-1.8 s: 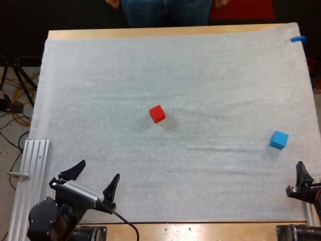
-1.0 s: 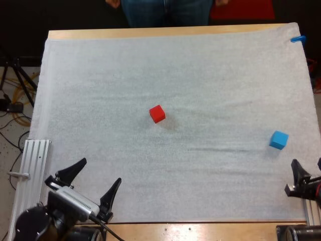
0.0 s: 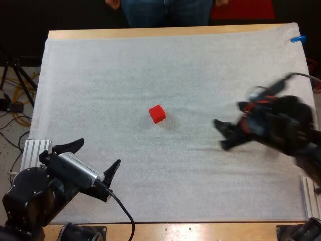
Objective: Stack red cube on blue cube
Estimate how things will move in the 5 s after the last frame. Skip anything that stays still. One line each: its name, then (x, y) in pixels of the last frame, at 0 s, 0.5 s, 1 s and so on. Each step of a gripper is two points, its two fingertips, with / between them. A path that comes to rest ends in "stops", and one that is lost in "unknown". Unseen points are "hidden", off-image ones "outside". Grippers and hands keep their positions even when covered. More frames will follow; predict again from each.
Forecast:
red cube: (157, 114) (157, 114) (157, 114) (157, 114) (182, 87) (207, 60) (255, 81) (303, 102) (296, 129) (286, 135) (283, 136)
robot's left gripper: (84, 143)/(117, 159) (84, 145)/(117, 161) (84, 145)/(117, 161) (84, 145)/(117, 161) (93, 148)/(123, 168) (107, 154)/(132, 182) (115, 152)/(138, 182) (115, 150)/(138, 179) stops
robot's right gripper: (213, 121)/(232, 99) (163, 106)/(178, 86) (151, 110)/(165, 93) (154, 118)/(164, 106) (157, 104)/(165, 94) (204, 64)/(216, 55) (271, 50)/(288, 44) (297, 106)/(315, 102) (288, 135)/(304, 134) (281, 136)/(296, 135) (278, 137)/(293, 136)

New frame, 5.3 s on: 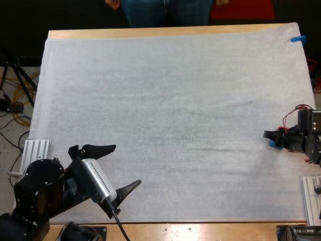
robot's left gripper: (115, 149)/(138, 179) (115, 149)/(138, 179) (114, 147)/(138, 176) (99, 96)/(130, 113) (66, 86)/(103, 99) (53, 128)/(95, 146) (64, 174)/(103, 191) (77, 185)/(111, 202) (69, 165)/(105, 177) (75, 159)/(108, 170) (78, 162)/(110, 172)
robot's right gripper: (278, 137)/(293, 136) (276, 134)/(296, 133) (285, 114)/(306, 109) (285, 96)/(307, 89) outside outside outside (317, 170)/outside (313, 167)/outside (304, 166)/outside (301, 167)/outside

